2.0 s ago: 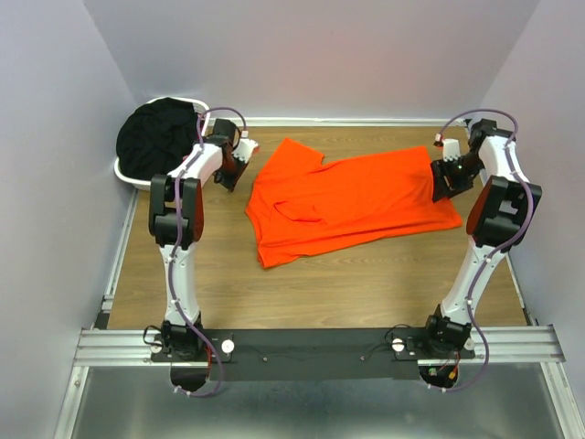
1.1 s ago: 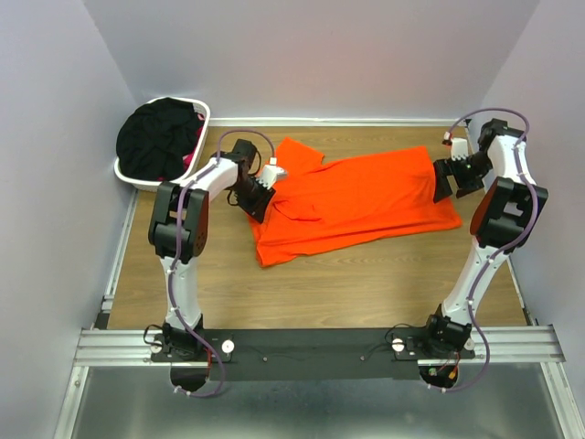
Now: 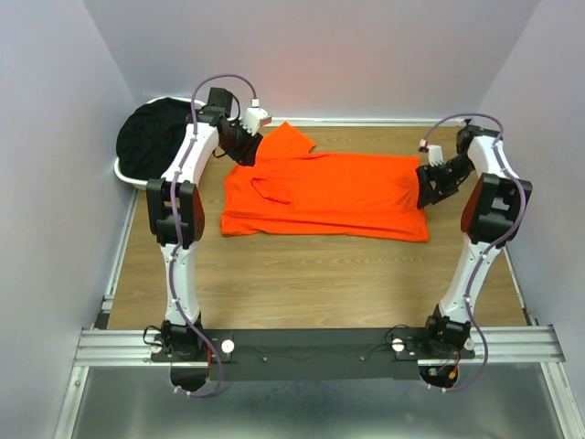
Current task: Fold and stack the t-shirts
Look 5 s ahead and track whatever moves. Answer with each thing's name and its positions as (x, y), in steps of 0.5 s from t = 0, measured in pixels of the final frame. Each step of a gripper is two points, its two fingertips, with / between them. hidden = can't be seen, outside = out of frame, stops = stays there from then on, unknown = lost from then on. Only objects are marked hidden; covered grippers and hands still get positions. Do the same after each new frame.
robot's left gripper: (247, 157)/(254, 164) (252, 163)/(260, 170) (253, 169)/(260, 175) (254, 172)/(258, 176) (255, 178)/(256, 178) (247, 175)/(247, 175) (235, 188)/(235, 188) (224, 215)/(224, 215) (221, 230)/(221, 230) (240, 252)/(240, 252) (241, 210)/(241, 210)
robot's right gripper: (418, 207)/(432, 204) (413, 208)/(422, 205) (417, 210)/(417, 210) (417, 210)/(417, 210) (417, 210)/(417, 210) (421, 207)/(421, 207) (428, 210)/(428, 210) (432, 222)/(432, 222) (433, 228)/(433, 228) stops

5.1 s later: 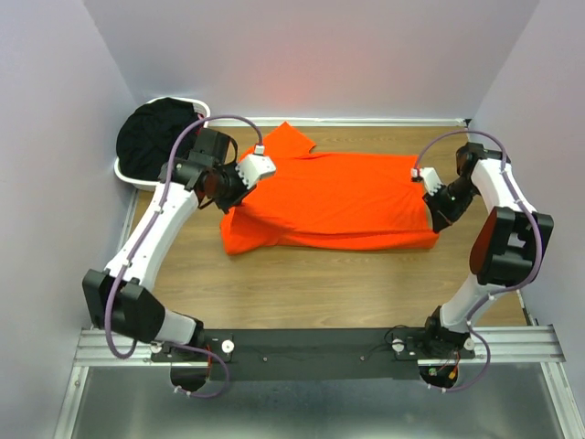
robot's left gripper: (241, 204)/(241, 204) (244, 185)/(244, 185) (245, 187)/(245, 187) (233, 181)/(240, 191) (228, 227)/(234, 238) (238, 234)/(242, 243) (241, 227)/(241, 227) (241, 210)/(241, 210) (234, 208)/(238, 214) (215, 228)/(221, 234) (221, 227)/(226, 233)
robot's right gripper: (435, 231)/(435, 231) (432, 220)/(432, 220) (430, 220)/(430, 220) (428, 217)/(428, 217) (428, 217)/(428, 217) (428, 217)/(428, 217) (427, 218)/(427, 218) (427, 216)/(427, 216) (421, 216)/(432, 210) (428, 228)/(441, 225) (424, 234)/(433, 233)

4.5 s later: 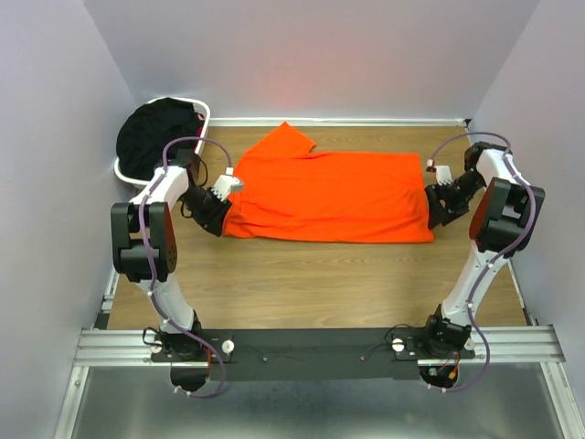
robot's left gripper: (215, 228)/(221, 234) (221, 227)/(226, 233) (229, 232)/(230, 232) (225, 237)/(227, 240) (225, 237)/(225, 237) (221, 234)/(225, 238) (235, 192)/(239, 199) (288, 194)/(291, 201) (317, 202)/(320, 210) (319, 210)/(321, 217) (319, 216)/(320, 219)
robot's right gripper: (428, 228)/(441, 225) (424, 234)/(433, 233) (428, 234)/(428, 234) (431, 235)/(431, 235) (432, 235)/(432, 235) (432, 233)/(441, 231) (436, 203)/(444, 200) (421, 215)/(426, 212) (423, 220)/(429, 216) stops

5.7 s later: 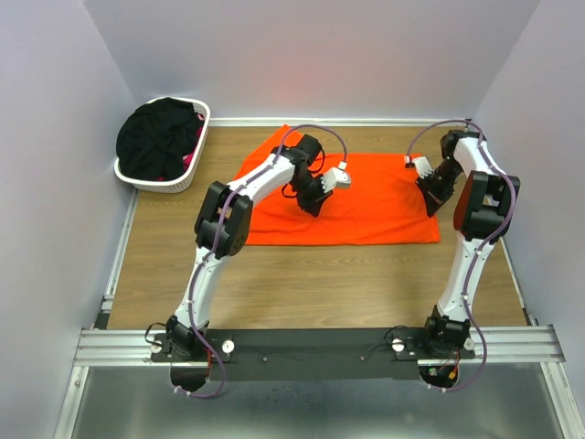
orange t-shirt: (326, 193) (326, 192) (326, 192) (326, 192) (326, 192) (326, 192) (326, 193) (328, 202) (329, 210) stops
robot's left gripper: (317, 215)/(317, 215) (312, 207)/(313, 210) (279, 145)/(284, 151) (261, 113)/(270, 118) (256, 128)/(266, 135) (236, 196)/(241, 208) (248, 209)/(253, 219) (245, 226)/(248, 237) (243, 200)/(248, 212) (254, 114)/(263, 122) (263, 130)/(273, 136)
robot's right gripper: (429, 216)/(429, 216) (426, 211)/(430, 209) (427, 182)/(440, 176) (416, 162)/(434, 158) (412, 157)/(432, 151) (430, 191)/(442, 182) (417, 224)/(424, 218) (422, 234)/(429, 227) (422, 222)/(435, 212) (418, 162)/(432, 156) (414, 167)/(425, 164)

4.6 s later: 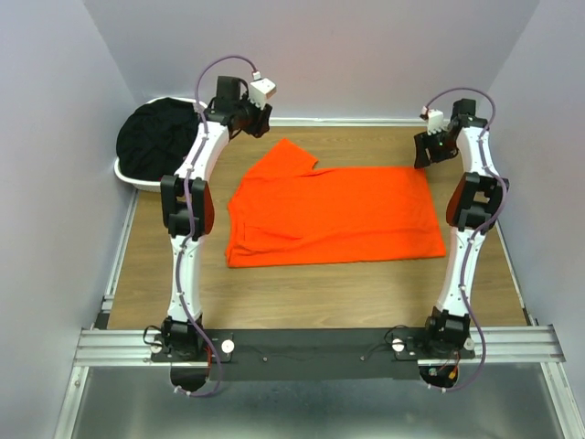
robot's left gripper: (257, 121)/(267, 128) (265, 129)/(276, 136) (270, 138)/(282, 146) (266, 149)/(275, 153) (272, 153)/(272, 153) (271, 154)/(271, 154) (270, 154)/(270, 154) (266, 151)/(266, 151) (257, 130)/(257, 130) (250, 162)/(250, 162) (244, 197)/(244, 197)
robot's right gripper: (415, 167)/(429, 162) (414, 167)/(424, 164) (414, 166)/(423, 163) (414, 165)/(423, 163) (418, 164)/(419, 164) (409, 165)/(421, 163) (410, 170)/(419, 168) (416, 170)/(416, 170) (421, 164)/(421, 164) (423, 170)/(423, 170) (423, 180)/(423, 180)

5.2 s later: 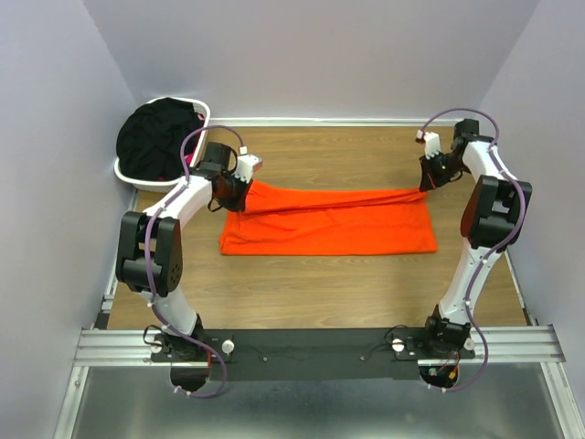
robot's left gripper: (244, 209)/(244, 209) (252, 216)/(252, 216) (240, 177)/(247, 182) (240, 171)/(245, 174) (239, 192)/(245, 195) (240, 190)/(240, 190) (238, 220)/(238, 220) (235, 193)/(238, 194) (245, 201)/(245, 201) (244, 172)/(244, 172) (245, 149)/(246, 149)
robot's right gripper: (421, 190)/(421, 190) (423, 194)/(423, 194) (419, 191)/(431, 184) (413, 182)/(422, 178) (409, 183)/(417, 179) (409, 183)/(417, 179) (410, 185)/(417, 182) (412, 192)/(417, 190) (407, 201)/(411, 199) (414, 229)/(418, 226) (414, 209)/(418, 205)

